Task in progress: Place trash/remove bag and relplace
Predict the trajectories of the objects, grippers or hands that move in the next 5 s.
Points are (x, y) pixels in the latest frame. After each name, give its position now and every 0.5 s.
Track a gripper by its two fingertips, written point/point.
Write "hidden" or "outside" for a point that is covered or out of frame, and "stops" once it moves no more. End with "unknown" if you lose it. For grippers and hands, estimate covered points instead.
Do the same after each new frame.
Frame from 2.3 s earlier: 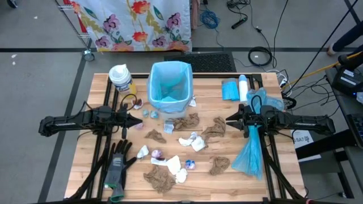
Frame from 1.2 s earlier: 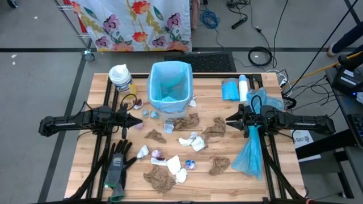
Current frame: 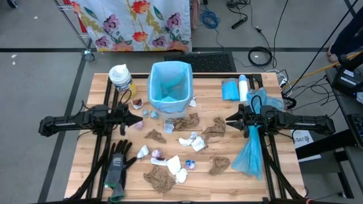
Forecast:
robot's left gripper: (144, 120)/(144, 120) (144, 121)/(144, 121) (144, 122)/(144, 122) (136, 115)/(136, 115) (126, 104)/(126, 104) (132, 104)/(132, 104) (135, 104)/(137, 104) (139, 114)/(143, 116) (139, 124)/(143, 125) (137, 123)/(140, 124) (138, 125)/(138, 125)

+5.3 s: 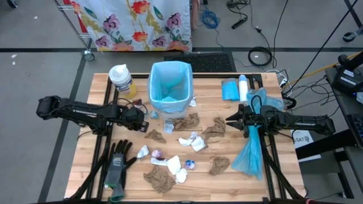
pink paper ball: hidden (137, 131) (137, 131) hidden hidden hidden hidden (129, 96) (141, 80) (166, 74) (173, 95)
robot's left gripper: (140, 128)/(141, 128) (128, 121)/(128, 121) (128, 114)/(128, 114) (130, 123)/(135, 126) (132, 128)/(137, 131) (136, 133)/(138, 134) (132, 129)/(132, 129) (131, 103)/(131, 103) (144, 81)/(144, 81) (163, 74)/(166, 76) (159, 76)/(163, 80)

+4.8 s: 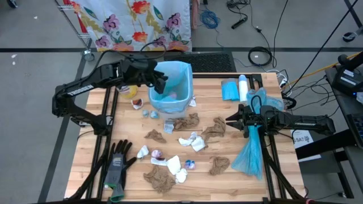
light blue paper ball: (146, 113) (146, 113) (146, 113) (146, 113) hidden hidden hidden hidden hidden (141, 80) (159, 80)
robot's left gripper: (164, 74)/(168, 77) (137, 74)/(142, 77) (124, 91)/(129, 93) (136, 110)/(140, 112) (140, 112)/(144, 112) (142, 112)/(147, 112) (144, 114)/(147, 114) (141, 119)/(141, 119) (137, 113)/(137, 113) (138, 89)/(138, 89) (160, 73)/(162, 74)

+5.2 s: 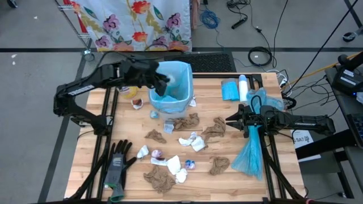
crumpled brown paper towel: (155, 136) (155, 136) (155, 136) (155, 136) (155, 136) (155, 136) (157, 137) (146, 121) (135, 105) (143, 82) (167, 74)
robot's left gripper: (167, 77)/(170, 79) (155, 78)/(159, 81) (132, 101)/(137, 104) (144, 123)/(146, 128) (150, 129)/(151, 134) (154, 133)/(155, 138) (157, 133)/(158, 138) (148, 139)/(149, 140) (132, 117)/(132, 117) (144, 76)/(144, 76) (168, 75)/(168, 75)

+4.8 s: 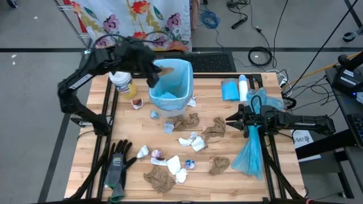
crumpled brown paper towel: (163, 71) (174, 79) hidden hidden hidden hidden hidden hidden hidden hidden hidden
robot's left gripper: (162, 71)/(162, 71) (171, 77)/(172, 79) (170, 77)/(173, 80) (173, 84)/(176, 87) (175, 94)/(179, 97) (176, 102)/(180, 104) (167, 118)/(171, 120) (160, 142)/(164, 143) (167, 150)/(171, 151) (161, 144)/(165, 147) (146, 135)/(149, 137)
robot's right gripper: (226, 123)/(225, 120) (226, 123)/(225, 120) (226, 123)/(225, 120) (226, 123)/(225, 120) (226, 123)/(225, 120) (226, 123)/(225, 120) (226, 123)/(225, 120) (226, 123)/(225, 120) (226, 122)/(225, 119) (227, 119)/(228, 116) (218, 126)/(222, 121)

